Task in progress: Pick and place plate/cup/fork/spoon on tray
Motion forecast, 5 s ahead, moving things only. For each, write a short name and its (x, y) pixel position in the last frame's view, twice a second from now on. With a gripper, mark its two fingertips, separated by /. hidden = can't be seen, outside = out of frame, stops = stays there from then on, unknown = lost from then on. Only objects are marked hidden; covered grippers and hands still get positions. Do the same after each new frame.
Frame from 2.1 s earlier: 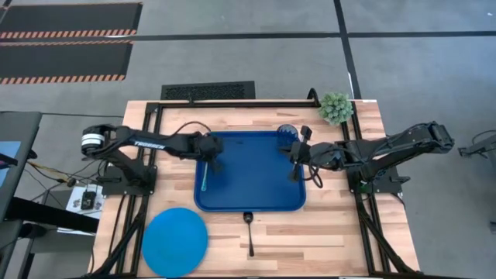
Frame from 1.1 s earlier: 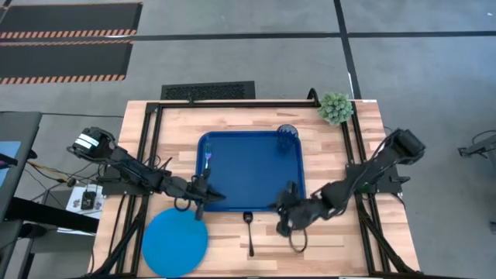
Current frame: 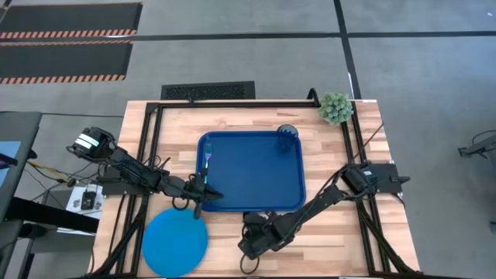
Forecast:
metal spoon: (250, 232) (248, 230) (249, 231) (252, 224) (255, 214) (253, 193) (254, 186) stops
robot's left gripper: (223, 197)/(223, 197) (224, 195)/(224, 195) (224, 195)/(224, 195) (224, 195)/(224, 195) (224, 199)/(224, 199) (238, 193)/(238, 199) (248, 183)/(248, 194) (250, 182)/(249, 193) (252, 183)/(250, 194) (254, 181)/(254, 190) (258, 188)/(258, 189)
robot's right gripper: (247, 234)/(252, 228) (249, 229)/(251, 227) (251, 230)/(252, 229) (250, 230)/(250, 229) (251, 215)/(251, 215) (252, 194)/(252, 194) (254, 187)/(254, 187) stops

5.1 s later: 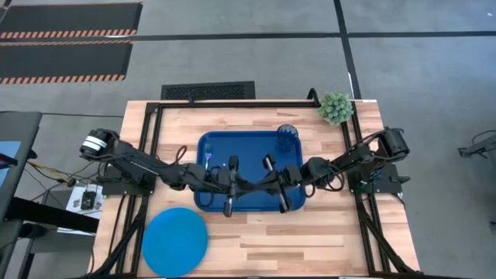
metal spoon: (255, 185) (252, 186) (248, 188) (247, 189) (247, 186) (248, 184) (256, 182) (258, 182) (252, 186) (243, 191) (240, 191)
robot's left gripper: (258, 188)/(258, 189) (258, 188)/(258, 188) (258, 190)/(258, 190) (256, 190)/(256, 190) (253, 187)/(253, 187) (252, 187)/(252, 187) (248, 193)/(248, 193) (239, 199)/(239, 199) (237, 188)/(235, 198) (238, 173)/(239, 184) (238, 181)/(238, 187)
robot's right gripper: (254, 187)/(254, 186) (252, 186)/(251, 184) (247, 187)/(246, 183) (244, 189)/(244, 188) (245, 185)/(245, 182) (245, 183)/(245, 180) (248, 179)/(248, 179) (261, 187)/(261, 187) (250, 189)/(250, 189) (242, 192)/(242, 192) (237, 193)/(237, 193)

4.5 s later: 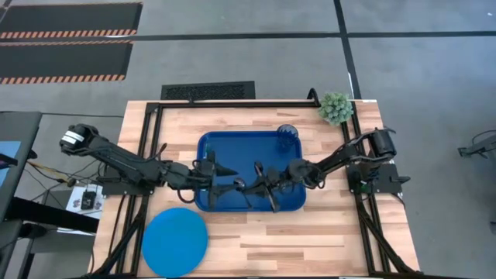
metal spoon: (243, 191) (240, 191) (237, 194) (235, 199) (233, 205) (232, 198) (230, 186) (235, 187) (239, 193) stops
robot's left gripper: (238, 173)/(239, 184) (238, 181)/(238, 187) (237, 194)/(237, 194) (230, 206)/(230, 206) (230, 207)/(230, 207) (230, 198)/(228, 201) (217, 182)/(215, 189) (208, 193)/(208, 194) (233, 191)/(229, 201) (248, 194)/(242, 205) (248, 196)/(245, 203)
robot's right gripper: (242, 192)/(242, 192) (237, 193)/(237, 193) (243, 196)/(241, 188) (246, 210)/(240, 201) (238, 210)/(237, 208) (237, 206)/(237, 206) (237, 187)/(237, 187) (237, 200)/(237, 200) (242, 201)/(242, 201) stops

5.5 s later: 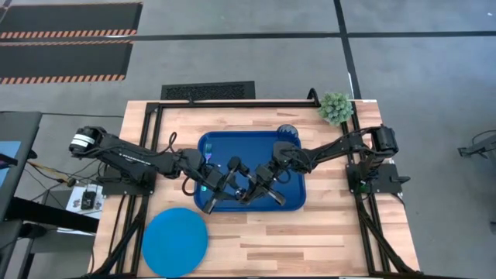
metal spoon: (241, 195) (239, 193) (230, 187) (224, 175) (222, 173) (221, 171) (218, 168) (214, 165) (212, 167) stops
robot's left gripper: (248, 197)/(246, 201) (247, 198)/(247, 198) (235, 192)/(234, 192) (227, 174)/(227, 174) (218, 155)/(218, 155) (224, 161)/(224, 161) (220, 158)/(221, 158) (216, 157)/(216, 157) stops
robot's right gripper: (244, 205)/(244, 205) (243, 204)/(241, 203) (242, 201)/(235, 193) (241, 182)/(241, 181) (256, 174)/(256, 173) (265, 180)/(265, 180) stops

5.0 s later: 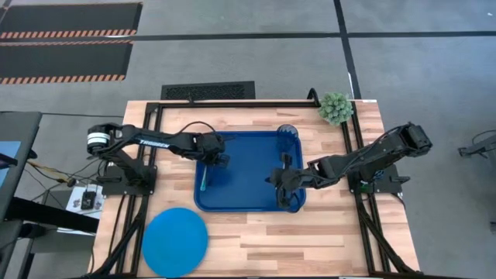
robot's left gripper: (215, 161)/(215, 161) (219, 161)/(219, 161) (217, 160)/(220, 161) (219, 155)/(220, 157) (222, 164)/(222, 164) (222, 160)/(222, 160) (226, 157)/(226, 157) (227, 154)/(227, 154) (226, 152)/(226, 152) (226, 150)/(226, 150) (227, 159)/(227, 159)

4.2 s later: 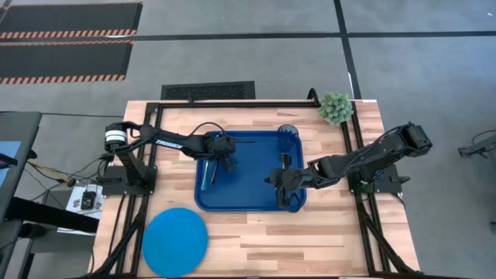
round blue plate: (175, 243) (175, 243) (175, 243) (175, 243) (175, 243) (175, 243) (174, 245) (201, 247) (218, 236) (222, 236) (222, 230)
robot's left gripper: (226, 152)/(226, 152) (227, 146)/(227, 146) (220, 187)/(220, 187) (184, 234)/(184, 236) (175, 206)/(176, 210) (177, 202)/(177, 211) (174, 214)/(174, 216) (188, 219)/(188, 219) (199, 214)/(199, 214) (202, 213)/(202, 213) (205, 207)/(205, 209)
robot's right gripper: (265, 182)/(265, 182) (264, 182)/(264, 182) (260, 194)/(260, 194) (261, 224)/(261, 223) (259, 223)/(259, 223) (260, 224)/(260, 224) (260, 224)/(260, 224) (256, 230)/(256, 230) (250, 235)/(251, 224) (248, 232)/(249, 225) (248, 226)/(248, 225)

